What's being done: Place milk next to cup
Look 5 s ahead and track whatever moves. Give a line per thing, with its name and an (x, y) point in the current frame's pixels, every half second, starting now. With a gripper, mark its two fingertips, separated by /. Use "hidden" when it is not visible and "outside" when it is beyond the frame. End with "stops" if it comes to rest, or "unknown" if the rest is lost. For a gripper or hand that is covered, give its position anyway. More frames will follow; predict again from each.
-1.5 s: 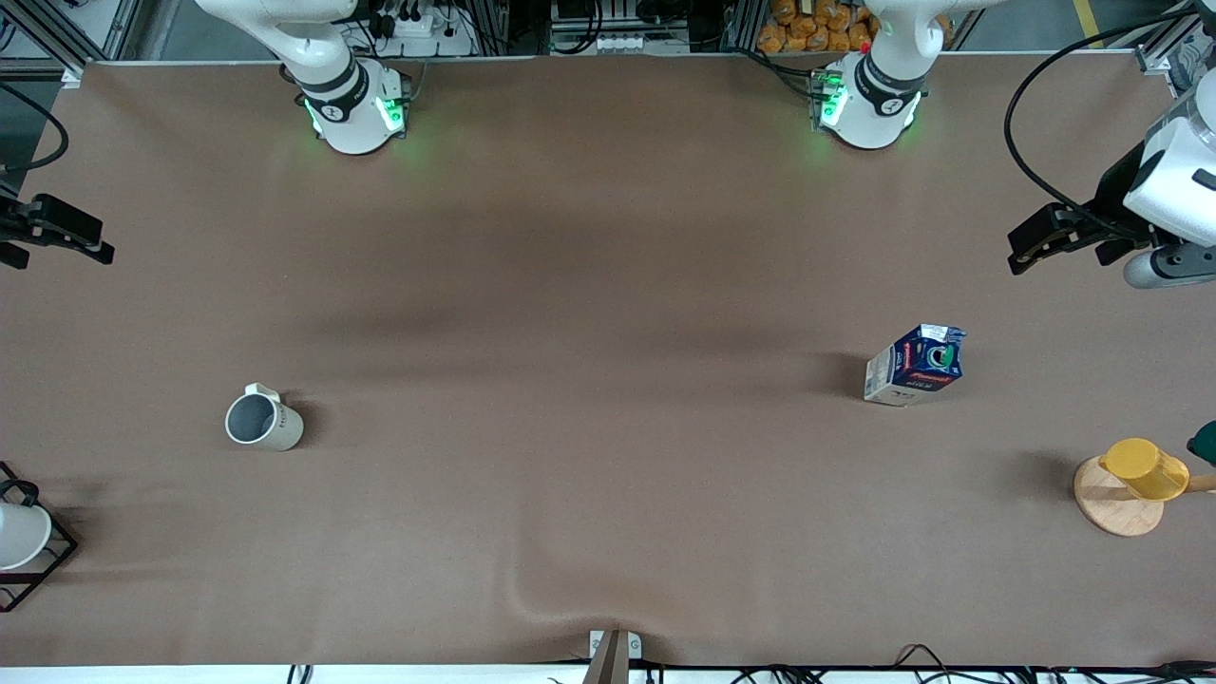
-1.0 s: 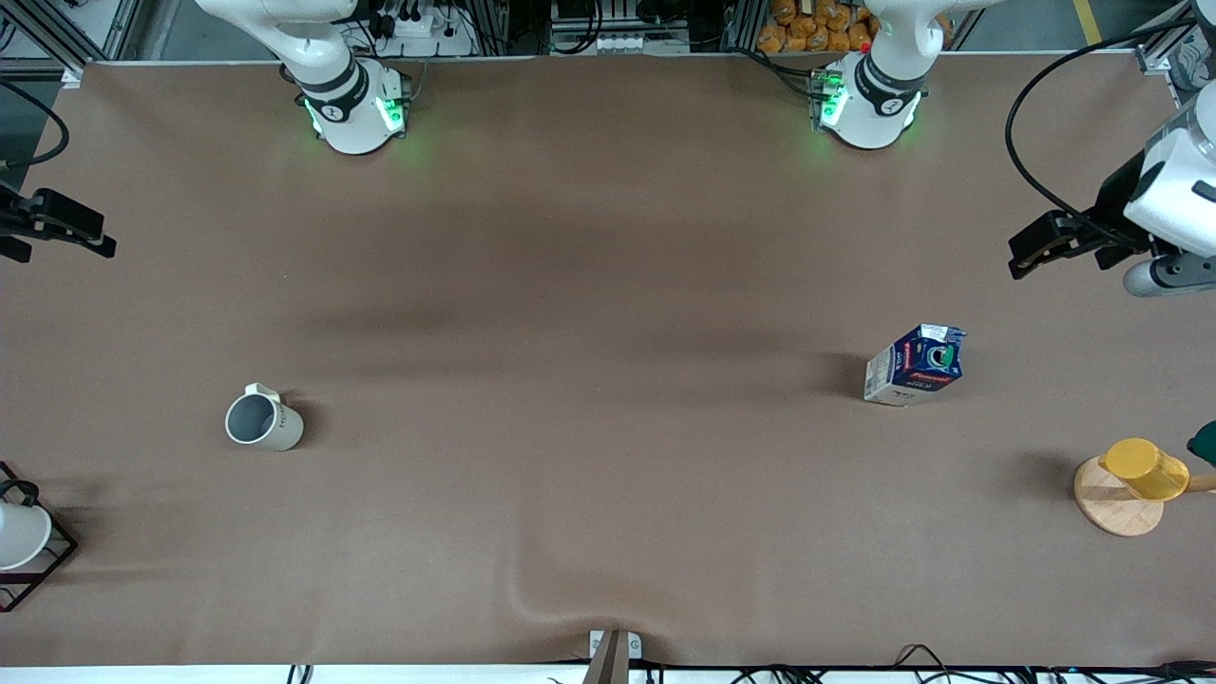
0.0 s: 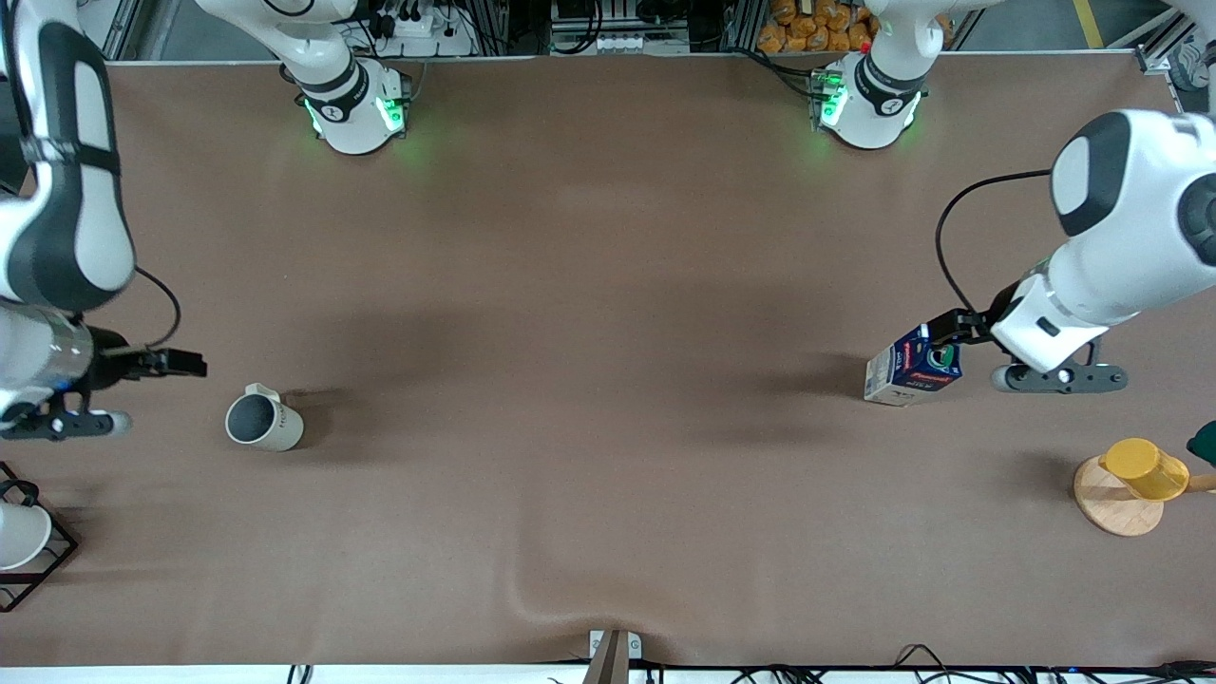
grey metal cup: (264, 418) (264, 418) (264, 418) (264, 418) (270, 423) (324, 435) (440, 423) (528, 428) (569, 423) (585, 415) (587, 415)
blue and white milk carton: (914, 365) (914, 365) (914, 365) (914, 365) (914, 365) (909, 365) (910, 372) (897, 385) (839, 373) (785, 354) (770, 353)
robot's left gripper: (935, 346)/(1000, 346) (915, 346)/(976, 349) (911, 351)/(971, 354) (904, 350)/(963, 353) (902, 350)/(953, 353) (909, 353)/(943, 355) (914, 356)/(939, 358) (910, 369)/(937, 372) (851, 350)/(878, 353) (786, 328)/(813, 328) (776, 332)/(802, 331)
robot's right gripper: (140, 373)/(202, 370) (185, 415)/(240, 409) (209, 418)/(261, 414) (233, 417)/(256, 415) (240, 423)/(242, 422) (283, 447)/(285, 446) (410, 435)/(411, 433) (502, 439)/(504, 437) (545, 430)/(546, 428) (565, 420)/(565, 418) (573, 425)/(578, 406)

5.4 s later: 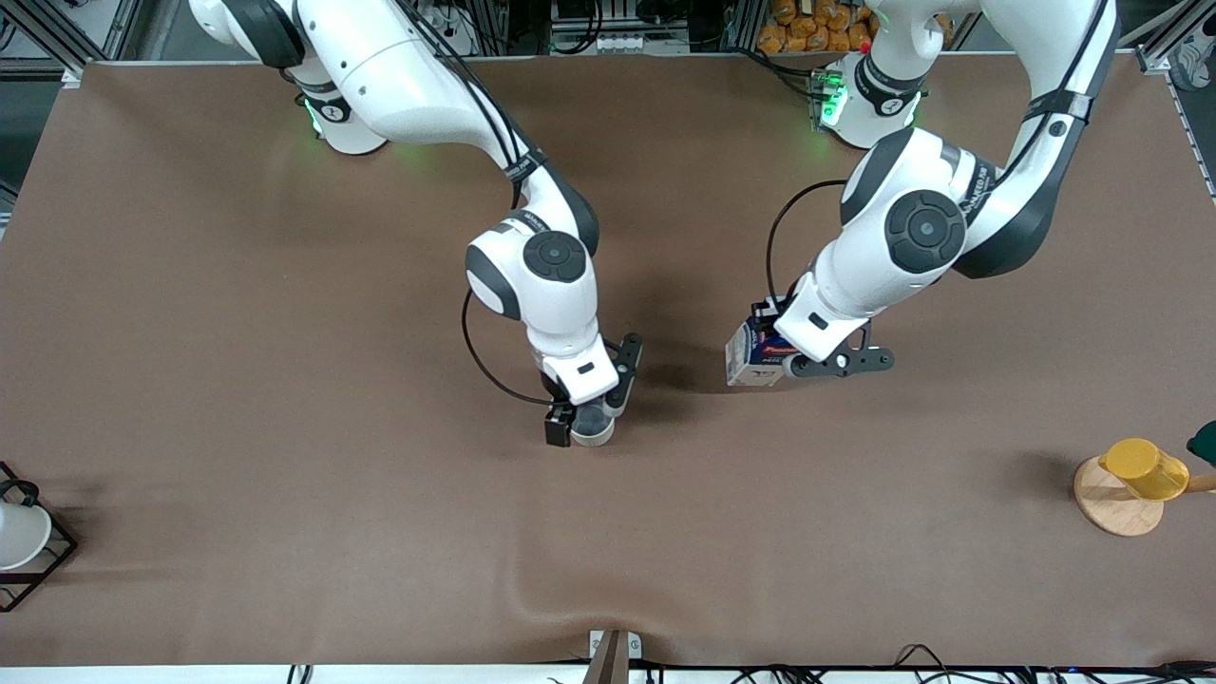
blue and white milk carton: (762, 350) (693, 343) (642, 342) (619, 342) (613, 344) (606, 344) stops
robot's left gripper: (766, 331)/(791, 329) (693, 320)/(718, 318) (638, 321)/(664, 321) (610, 323)/(634, 325) (603, 325)/(628, 326) (595, 325)/(619, 325) (586, 328)/(616, 328) (604, 347)/(663, 342) (682, 354)/(749, 342) (813, 349)/(886, 334) (902, 333)/(981, 321)
robot's right gripper: (564, 442)/(579, 398) (481, 468)/(512, 418) (338, 472)/(391, 426) (214, 423)/(281, 382) (125, 350)/(203, 319) (41, 292)/(123, 273) (41, 271)/(121, 261) (50, 253)/(125, 252) (47, 251)/(123, 250) (38, 247)/(114, 248) (37, 246)/(113, 247)

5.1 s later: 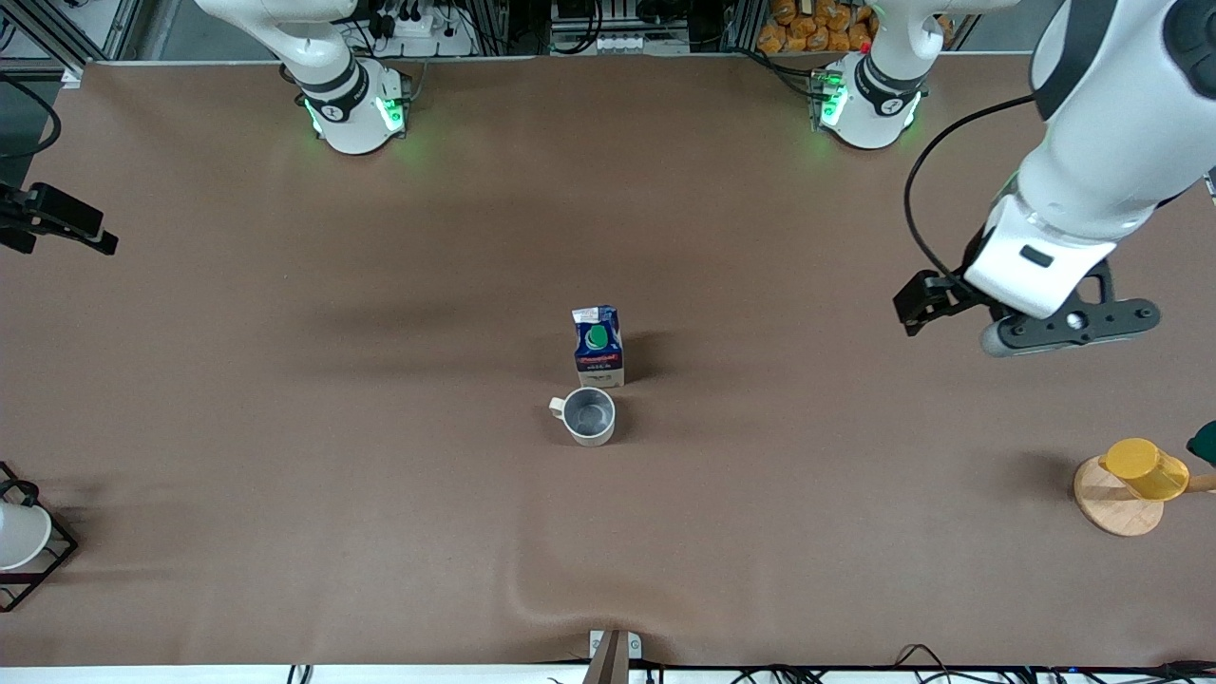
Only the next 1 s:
robot's left gripper: (913, 329)/(993, 318) (944, 318)/(1025, 305) (974, 298)/(1054, 286)

